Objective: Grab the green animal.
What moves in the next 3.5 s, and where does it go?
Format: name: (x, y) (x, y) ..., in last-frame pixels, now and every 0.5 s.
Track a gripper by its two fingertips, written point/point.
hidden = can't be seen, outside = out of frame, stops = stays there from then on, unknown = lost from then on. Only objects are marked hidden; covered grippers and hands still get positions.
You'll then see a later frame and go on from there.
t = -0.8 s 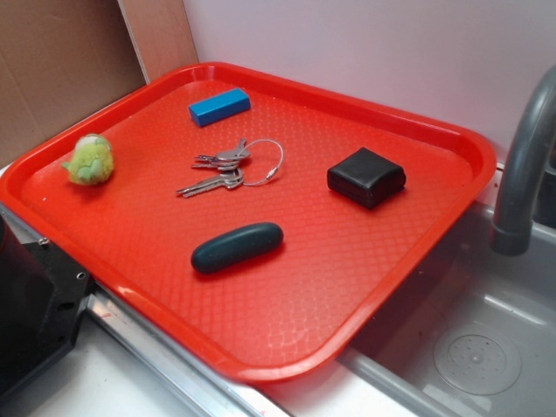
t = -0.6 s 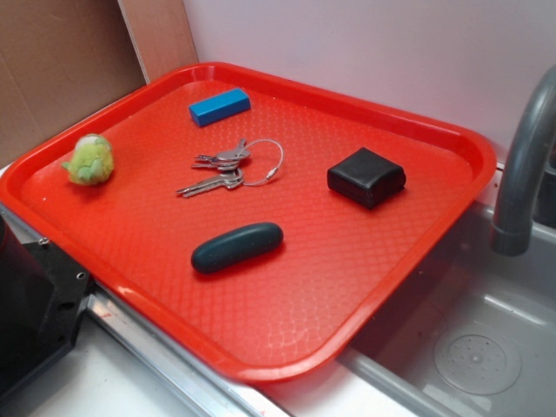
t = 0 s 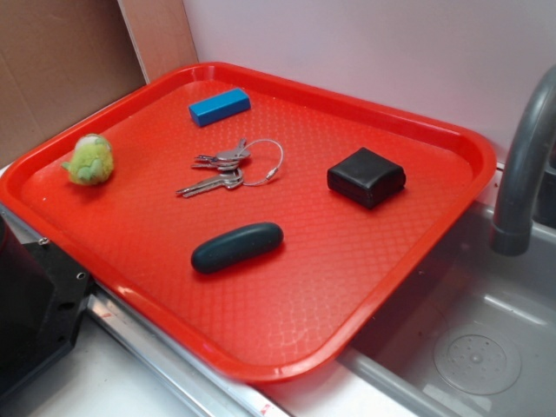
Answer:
green plush animal: (90, 161) (90, 161) (90, 161) (90, 161) (90, 161) (89, 161) (102, 145) (96, 150)
robot's right gripper: outside outside outside (32, 43)/(115, 37) (71, 131)/(142, 130) (54, 163)/(119, 169) (72, 175)/(124, 179) (87, 178)/(123, 180)

